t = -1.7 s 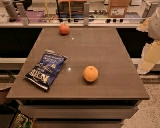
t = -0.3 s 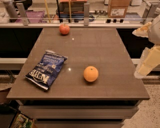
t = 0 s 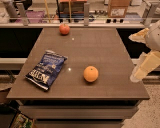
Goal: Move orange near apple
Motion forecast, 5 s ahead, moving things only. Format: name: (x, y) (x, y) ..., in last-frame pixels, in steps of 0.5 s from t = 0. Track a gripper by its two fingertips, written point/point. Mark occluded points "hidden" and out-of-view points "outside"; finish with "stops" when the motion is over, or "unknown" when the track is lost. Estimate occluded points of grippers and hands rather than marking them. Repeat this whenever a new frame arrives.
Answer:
robot gripper: (129, 38)/(133, 80) (122, 43)/(124, 83) (115, 46)/(116, 85) (109, 49)/(110, 87) (104, 53)/(104, 89) (98, 55)/(100, 90) (94, 55)/(96, 89) (90, 55)/(93, 88) (89, 58)/(91, 87) (87, 63)/(89, 84) (86, 66)/(87, 81)

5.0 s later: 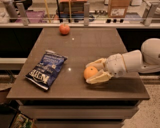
orange: (91, 74) (90, 74) (91, 73) (93, 71) (99, 65) (103, 55) (108, 45) (109, 36) (106, 29) (102, 23) (98, 22)
robot gripper: (86, 66)/(87, 81) (85, 67)/(87, 82) (86, 67)/(87, 81) (89, 64)/(89, 78) (95, 58)/(94, 71) (100, 48)/(97, 61) (106, 39)/(101, 50) (108, 30)/(102, 40) (105, 23)/(99, 33) (101, 18)/(96, 28) (96, 17)/(92, 26)

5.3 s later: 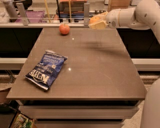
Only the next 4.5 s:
orange: (95, 22) (92, 22) (89, 24) (88, 26) (85, 28) (82, 29) (80, 30) (79, 32) stops
robot gripper: (94, 17)/(89, 26) (91, 18)/(86, 26) (88, 20)/(83, 27) (86, 22)/(82, 29) (84, 24)/(79, 30) (81, 25)/(76, 31) (79, 26)/(74, 32) (78, 28)/(73, 34) stops

